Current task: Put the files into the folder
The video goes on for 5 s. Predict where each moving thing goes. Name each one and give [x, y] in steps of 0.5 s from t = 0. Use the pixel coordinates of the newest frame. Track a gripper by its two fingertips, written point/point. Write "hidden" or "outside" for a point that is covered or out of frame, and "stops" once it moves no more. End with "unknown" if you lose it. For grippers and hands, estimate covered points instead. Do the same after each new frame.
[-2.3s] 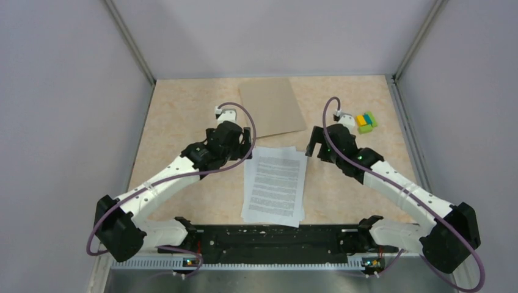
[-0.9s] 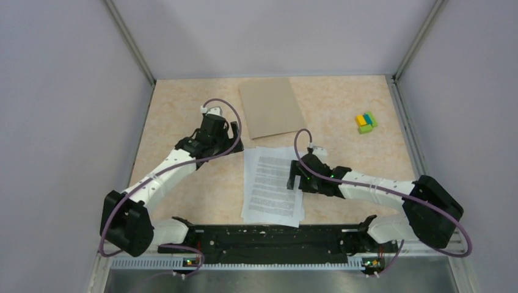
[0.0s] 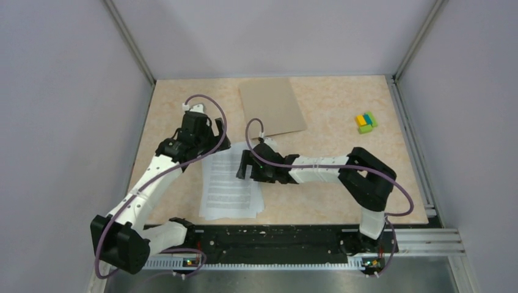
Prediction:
stack of printed white papers: [231, 180] [207, 179] [202, 179] stops
tan folder with metal clip: [272, 107] [272, 107] [272, 107] [272, 107] [270, 108] [273, 119] [285, 146] stops
robot's left gripper: [206, 149]/[229, 142] [203, 141]/[226, 134] [217, 116]/[237, 106] [226, 106]/[242, 95] [237, 111]/[251, 101] [247, 119]/[256, 114] [259, 158]/[270, 154] [244, 121]/[259, 116] [242, 114]/[254, 109] [247, 114]/[259, 110] [249, 114]/[259, 110]
robot's right gripper: [237, 176]/[258, 179] [209, 177]/[229, 178] [264, 131]/[284, 136] [286, 104]/[303, 110] [282, 103]/[298, 107] [284, 116]/[300, 120] [298, 136]/[316, 142] [289, 161]/[307, 169] [283, 176]/[296, 187] [281, 170]/[290, 182] [283, 169]/[289, 180]

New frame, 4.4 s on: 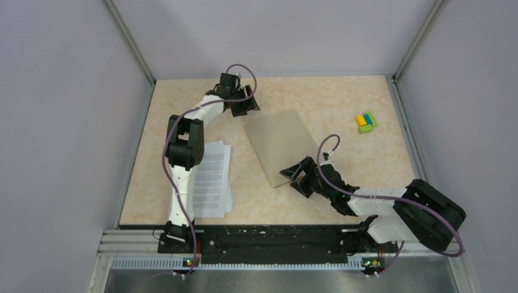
tan folder with metal clip: [286, 147] [285, 147] [285, 146] [284, 142] [283, 136] [279, 133] [275, 134] [274, 139] [274, 144] [288, 160] [293, 168]
robot's left gripper: [247, 114]/[259, 109] [249, 114]/[259, 109] [249, 116]/[259, 112] [250, 117]/[259, 113] [244, 108]/[257, 101] [232, 88]/[248, 75] [237, 98]/[254, 87] [234, 108]/[239, 106] [240, 112]/[241, 111] [252, 128]/[254, 127] [230, 127]/[247, 122]
robot's right gripper: [281, 171]/[290, 182] [282, 169]/[289, 180] [284, 167]/[289, 177] [287, 168]/[289, 171] [286, 161]/[286, 161] [279, 161]/[279, 161] [272, 166]/[272, 166] [259, 175]/[273, 165] [258, 171]/[278, 156] [282, 150]/[304, 147] [289, 161]/[310, 160]

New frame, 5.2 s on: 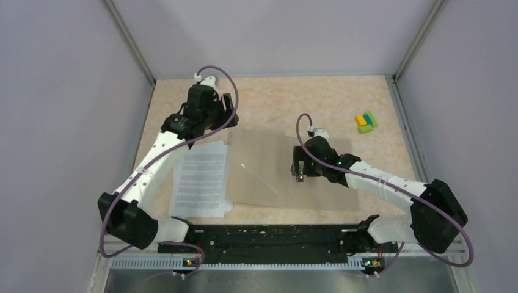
robot's left gripper: [223, 121]/[238, 119] [251, 162]/[259, 161] [258, 169]/[265, 168] [255, 178]/[258, 177] [252, 181]/[255, 180] [252, 181]/[254, 180] [251, 181]/[254, 180] [251, 181]/[254, 180] [251, 180]/[254, 179] [248, 178]/[251, 177] [247, 177]/[250, 176]
robot's right gripper: [293, 169]/[313, 169] [296, 175]/[309, 176] [302, 175]/[306, 175] [304, 176]/[309, 176] stops

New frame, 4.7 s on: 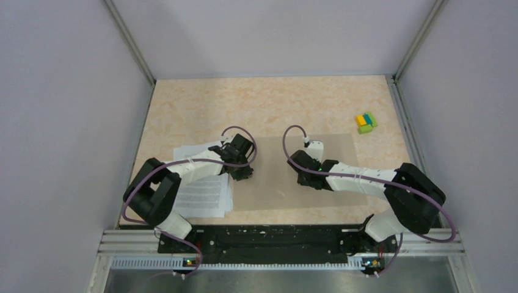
robot's left gripper: [247, 177]/[250, 176] [247, 177]/[250, 176] [246, 177]/[249, 175] [246, 175]/[249, 173] [246, 175]/[249, 173] [244, 175]/[250, 172] [246, 166]/[258, 163] [244, 165]/[256, 163] [243, 164]/[256, 162] [237, 161]/[252, 158] [198, 165]/[213, 154]
robot's right gripper: [305, 177]/[306, 178] [305, 177]/[306, 178] [306, 178]/[307, 178] [308, 177]/[309, 177] [324, 182]/[324, 182] [309, 171]/[315, 171] [302, 173]/[302, 173] [300, 171]/[300, 171] [300, 157]/[300, 157] [297, 153]/[298, 153] [270, 157]/[277, 156]

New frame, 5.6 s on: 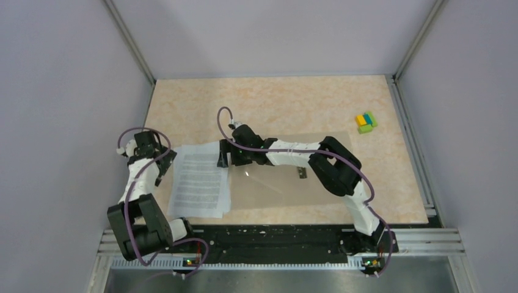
stack of printed white papers: [201, 180] [198, 180] [197, 177] [202, 168] [215, 147] [234, 119] [244, 112] [253, 110] [280, 121] [324, 122] [339, 116]
robot's left gripper: [161, 179]/[171, 160] [168, 176]/[179, 158] [174, 170]/[183, 156] [186, 161]/[190, 156] [197, 137]/[197, 137] [219, 96]/[219, 96] [229, 85]/[229, 85] [235, 87]/[235, 87] [241, 103]/[247, 98] [266, 142]/[278, 139] [293, 143]/[300, 143]
robot's right gripper: [218, 166]/[233, 164] [208, 167]/[223, 164] [202, 166]/[217, 164] [204, 164]/[220, 162] [223, 148]/[238, 149] [251, 102]/[262, 106] [257, 105]/[265, 107] [262, 108]/[265, 108] [276, 113]/[276, 113] [327, 118]/[327, 118] [344, 111]/[344, 111]

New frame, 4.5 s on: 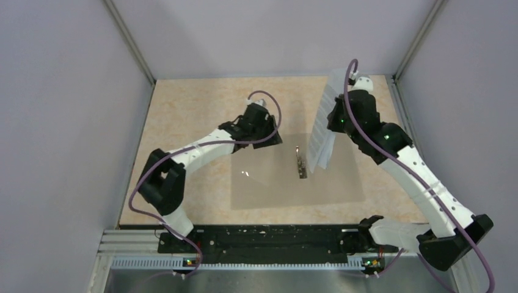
stack of printed white papers: [327, 121] [340, 116] [341, 118] [341, 118] [341, 118] [336, 120] [332, 122] [315, 121] [295, 116] [278, 110] [277, 110]
tan folder with metal clip: [295, 169] [295, 169] [295, 168] [295, 168] [295, 168] [286, 170] [278, 172] [269, 172] [261, 172] stops
robot's left gripper: [269, 144]/[281, 141] [293, 143]/[300, 143] [293, 147]/[299, 147] [291, 150]/[298, 150] [293, 148]/[301, 147] [295, 147]/[302, 147] [287, 151]/[287, 151] [265, 151]/[274, 151] [241, 117]/[254, 113] [247, 93]/[244, 97] [240, 89]/[231, 102]
robot's right gripper: [330, 116]/[330, 116] [345, 111]/[345, 111] [346, 113]/[346, 113] [346, 113]/[346, 113] [345, 113]/[345, 113] [345, 114]/[345, 114] [337, 115]/[337, 115] [312, 120]/[312, 120] [295, 111]/[295, 111] [286, 110]/[286, 110] [295, 113]/[295, 113]

